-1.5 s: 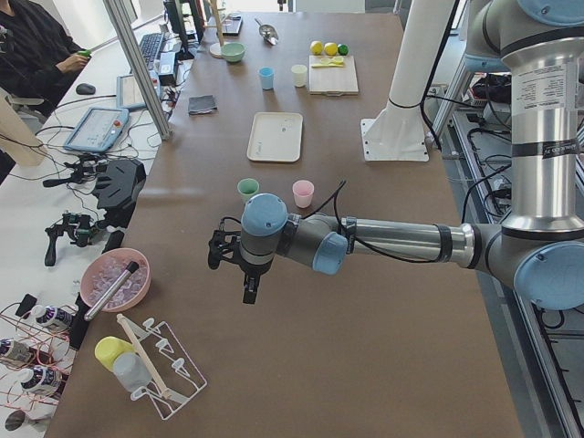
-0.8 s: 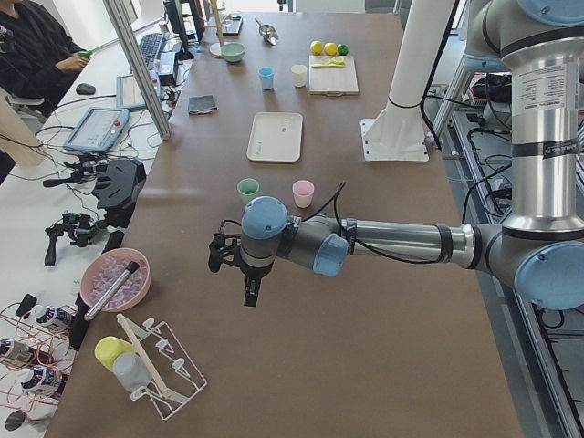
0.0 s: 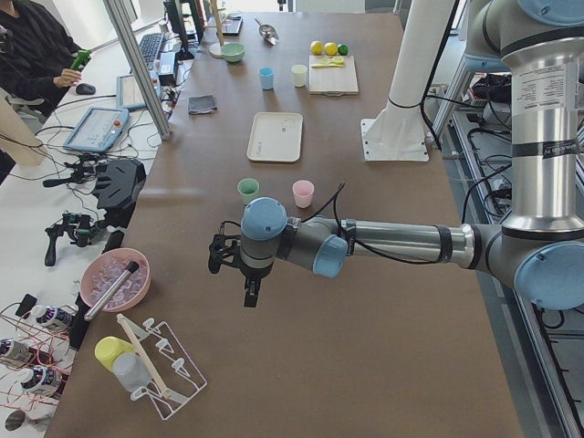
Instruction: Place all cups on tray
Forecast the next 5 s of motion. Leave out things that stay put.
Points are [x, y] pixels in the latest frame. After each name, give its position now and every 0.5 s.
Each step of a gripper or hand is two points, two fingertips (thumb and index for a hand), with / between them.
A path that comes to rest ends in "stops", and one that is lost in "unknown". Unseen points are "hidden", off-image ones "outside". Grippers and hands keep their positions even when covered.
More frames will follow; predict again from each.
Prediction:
hand on the left: [76, 71]/[81, 74] [80, 67]/[87, 71] [84, 63]/[94, 68] outside outside [56, 11]/[62, 14] [27, 3]/[32, 0] [23, 2]/[29, 0] [25, 3]/[31, 0] [27, 4]/[34, 1] [30, 5]/[37, 2]
hand on the right: outside outside [89, 47]/[96, 49] [130, 43]/[138, 41] [114, 52]/[120, 52] [82, 63]/[86, 65] stops
robot's left gripper: [249, 300]/[254, 268] [250, 302]/[254, 270] [250, 303]/[254, 271] [248, 298]/[253, 267] [242, 273]/[250, 243] [249, 235]/[257, 208] [248, 226]/[259, 202] stops
robot's right gripper: [283, 13]/[286, 6] [283, 13]/[286, 6] [282, 13]/[286, 6] [281, 12]/[284, 5] [276, 14]/[277, 7] [271, 22]/[272, 16] [278, 36]/[278, 31] [290, 53]/[288, 49] [296, 68]/[294, 62] [299, 72]/[298, 67] [300, 73]/[300, 73]

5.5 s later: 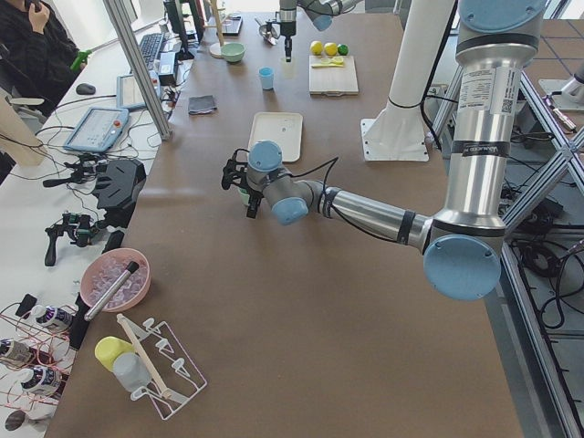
pink cup: hidden hidden hidden hidden hidden [295, 175] [289, 158] [282, 141] [280, 134] [281, 135] [284, 138]
cream cup: [288, 68] [284, 74] [280, 80] [282, 86] [283, 92] [285, 98] hidden hidden hidden hidden hidden
robot's left gripper: [251, 215]/[258, 190] [265, 200]/[271, 177] [281, 204]/[287, 182] [292, 208]/[298, 187] [295, 203]/[297, 195] [295, 181]/[295, 180] [285, 158]/[286, 157] [281, 147]/[281, 147] [278, 138]/[278, 137] [277, 139]/[277, 139] [284, 144]/[284, 144]
robot's right gripper: [291, 66]/[291, 66] [284, 69]/[284, 69] [282, 77]/[282, 77] [281, 81]/[281, 80] [283, 88]/[283, 88] [287, 96]/[287, 95] [284, 106]/[284, 106] [282, 112]/[282, 111] [273, 102]/[275, 95] [262, 84]/[265, 77] [256, 68]/[259, 60]

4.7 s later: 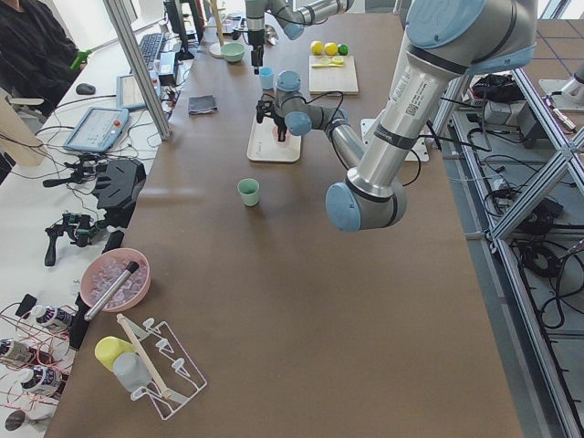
blue cup: [266, 78] [266, 78] [266, 78] [266, 78] [266, 78] [266, 77] [264, 74] [261, 74] [258, 80] [259, 96] [260, 104]
robot's left gripper: [280, 141]/[280, 140] [285, 144]/[285, 143] [283, 145]/[284, 136] [283, 140]/[284, 124] [283, 138]/[285, 123] [282, 138]/[284, 123] [277, 135]/[279, 120] [253, 154]/[259, 140] [241, 177]/[249, 164] [229, 190]/[239, 177] [225, 194]/[235, 181]
robot's right gripper: [259, 78]/[263, 71] [256, 64]/[259, 56] [258, 62]/[261, 53] [264, 67]/[266, 58] [270, 72]/[271, 64] [271, 76]/[271, 72] [266, 69]/[266, 69] [261, 65]/[261, 64] [261, 76]/[261, 76] [262, 92]/[262, 91] [263, 104]/[263, 104]

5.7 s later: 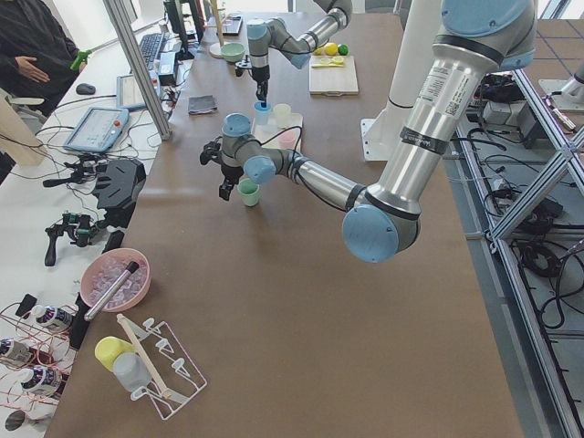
green cup: [248, 192] [248, 192] [248, 192] [248, 192] [251, 169] [253, 146] [256, 136] [259, 141] stops
robot's left gripper: [226, 200]/[235, 185] [233, 200]/[242, 185] [241, 202]/[249, 187] [245, 200]/[246, 199] [241, 183]/[242, 182] [244, 151]/[244, 150] [254, 141]/[254, 140] [257, 145]/[257, 145] [260, 147]/[261, 146] [249, 145]/[254, 131] [222, 166]/[230, 149]
robot's right gripper: [265, 108]/[265, 108] [267, 111]/[267, 110] [268, 112]/[268, 112] [267, 114]/[269, 109] [259, 105]/[264, 96] [255, 92]/[261, 84] [256, 82]/[260, 74] [257, 80]/[260, 71] [257, 79]/[261, 70] [257, 74]/[261, 65] [264, 53]/[266, 45]

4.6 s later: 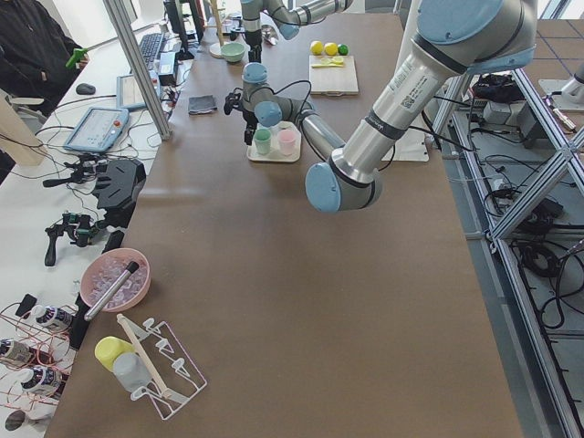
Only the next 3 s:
green-handled reacher tool: [111, 40] [112, 40] [113, 39] [115, 37] [119, 33] [123, 28] [123, 30]
hand on the right: [80, 59]/[87, 61] [81, 59]/[88, 60] [83, 58]/[89, 60] [85, 54]/[92, 56] [89, 47]/[97, 48] [93, 40]/[101, 41] [92, 43]/[100, 44]
robot's left gripper: [247, 146]/[253, 131] [219, 171]/[228, 153] [202, 225]/[217, 206] [197, 283]/[212, 256] [199, 297]/[213, 268] stops
robot's right gripper: [257, 72]/[261, 64] [265, 50]/[267, 42] [276, 27]/[275, 19] [283, 17]/[282, 9] [280, 15]/[280, 7] stops

